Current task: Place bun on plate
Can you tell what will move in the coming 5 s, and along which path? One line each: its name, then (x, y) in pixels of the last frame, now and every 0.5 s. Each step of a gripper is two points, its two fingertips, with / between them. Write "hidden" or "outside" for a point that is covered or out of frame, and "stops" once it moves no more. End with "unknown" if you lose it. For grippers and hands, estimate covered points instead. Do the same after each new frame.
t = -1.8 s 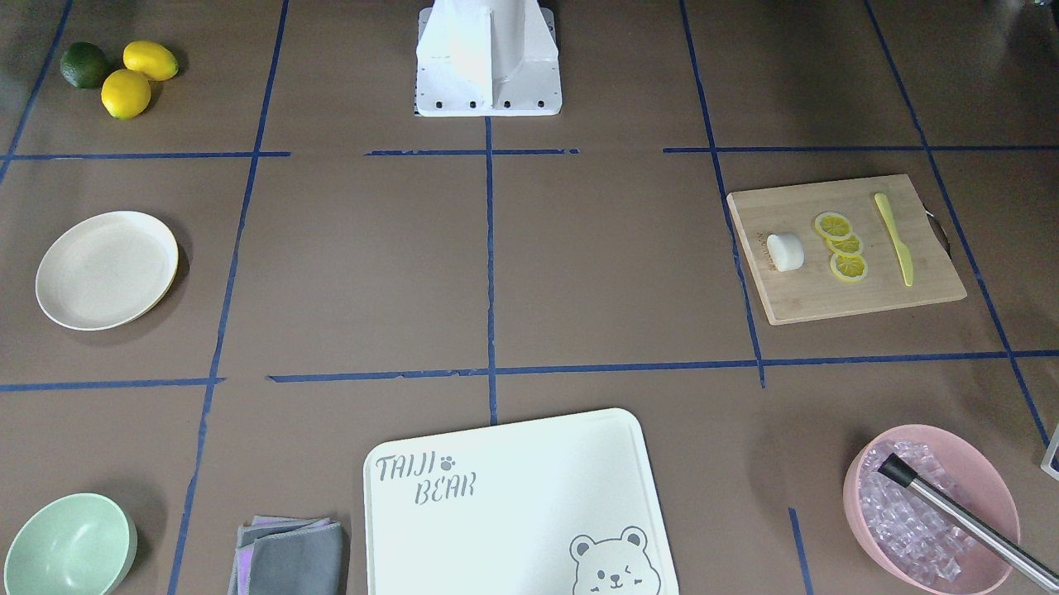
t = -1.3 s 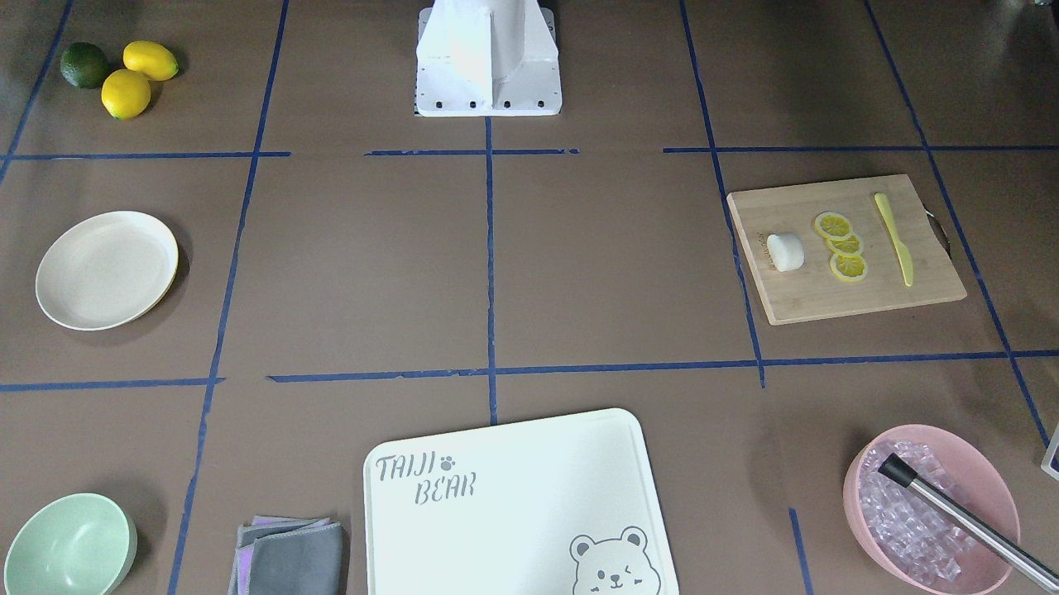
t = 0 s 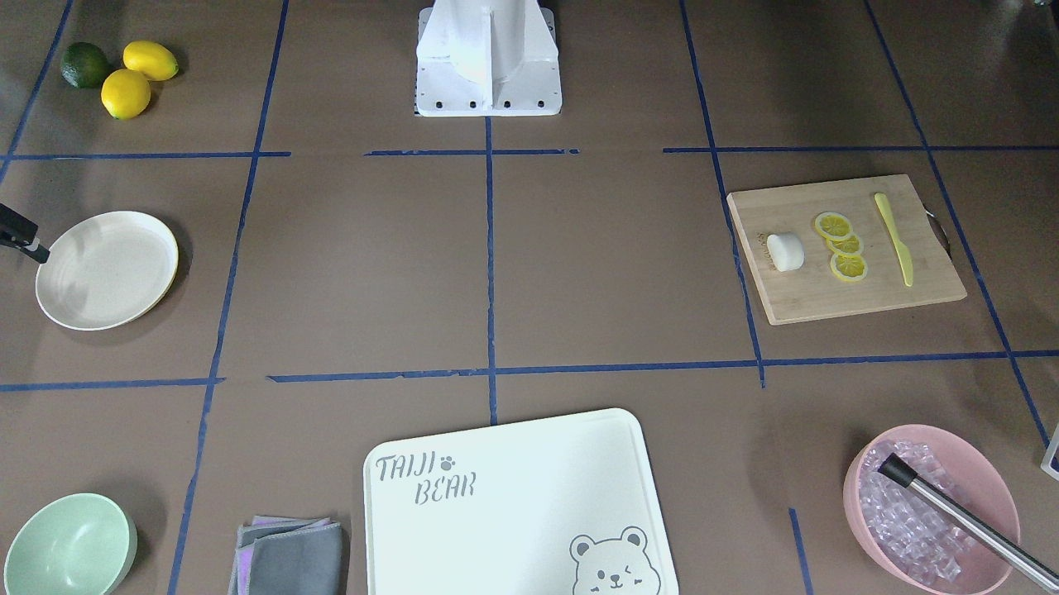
white round plate: (108, 269) (108, 269) (113, 262) (166, 259) (272, 267) (348, 267) (414, 263) (479, 259) (503, 258) stops
robot's right gripper: (46, 260)/outside (66, 261)/(27, 268) (53, 265)/(51, 266) (79, 258)/(76, 259) (200, 275)/(198, 276) (371, 284)/(368, 285) (443, 261)/(441, 261) (442, 257)/(438, 257) (447, 255)/(412, 257) (334, 266)/(274, 269) (84, 250)/(14, 267)

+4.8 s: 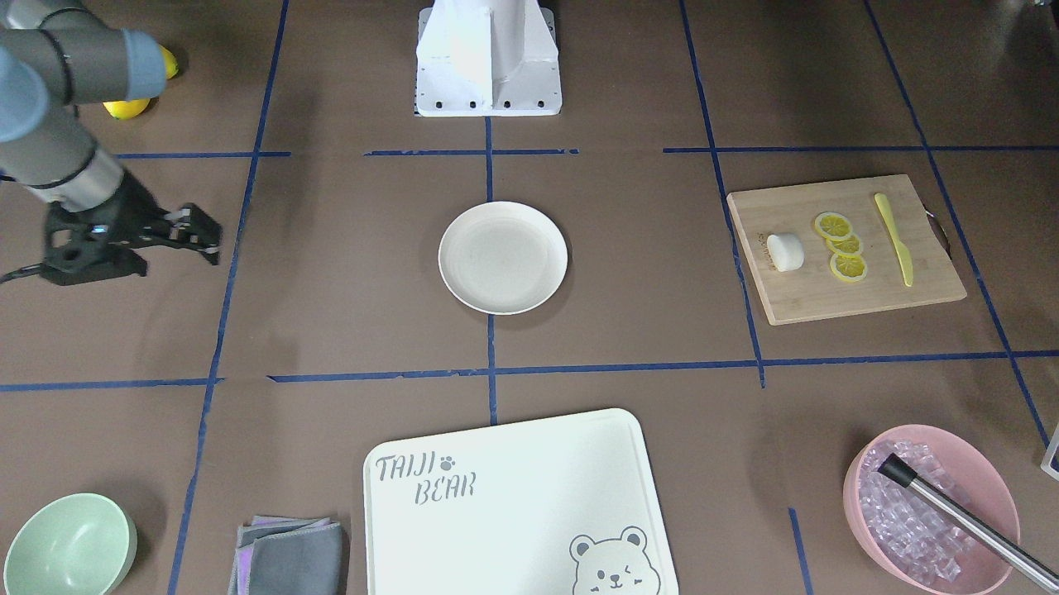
small white bun: (786, 251) (786, 251) (786, 251) (786, 251) (786, 251) (786, 251) (752, 256) (715, 261) (678, 267) (601, 273) (514, 280)
robot's left gripper: outside outside outside (987, 249)/(925, 238) (847, 245)/(794, 243) (809, 242)/(758, 243) (792, 244)/(761, 244) (770, 248)/(764, 248) (689, 259)/(683, 259) (540, 264)/(531, 264) (502, 271)/(488, 270)
robot's right gripper: (188, 261)/(122, 272) outside outside outside stops

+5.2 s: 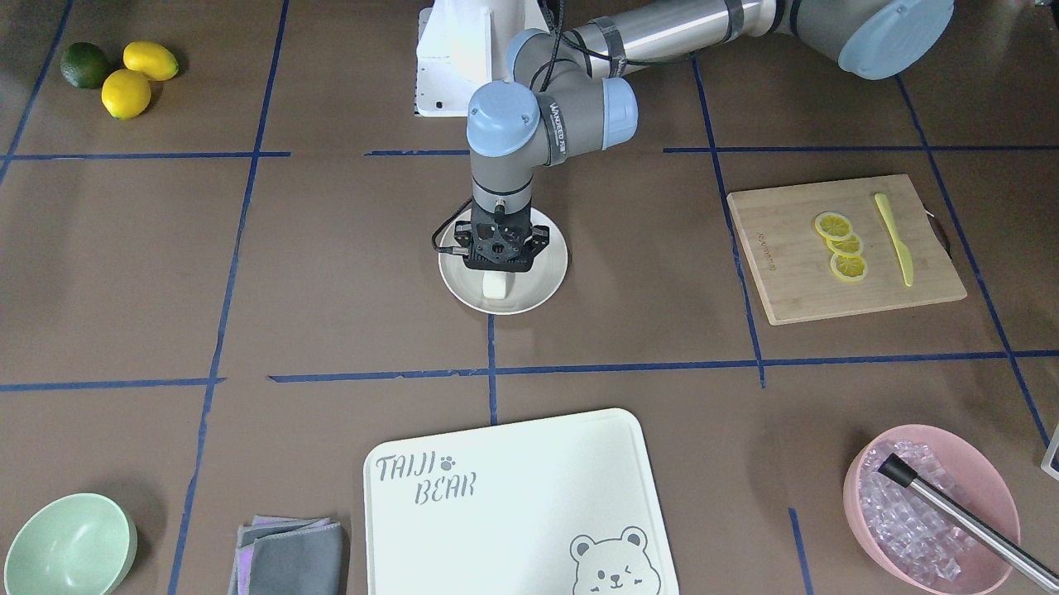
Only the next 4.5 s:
robot's left gripper: (511, 270)/(492, 269) (525, 258)/(470, 253) (616, 246)/(557, 236) (848, 257)/(782, 238) outside/(1008, 215) outside stops

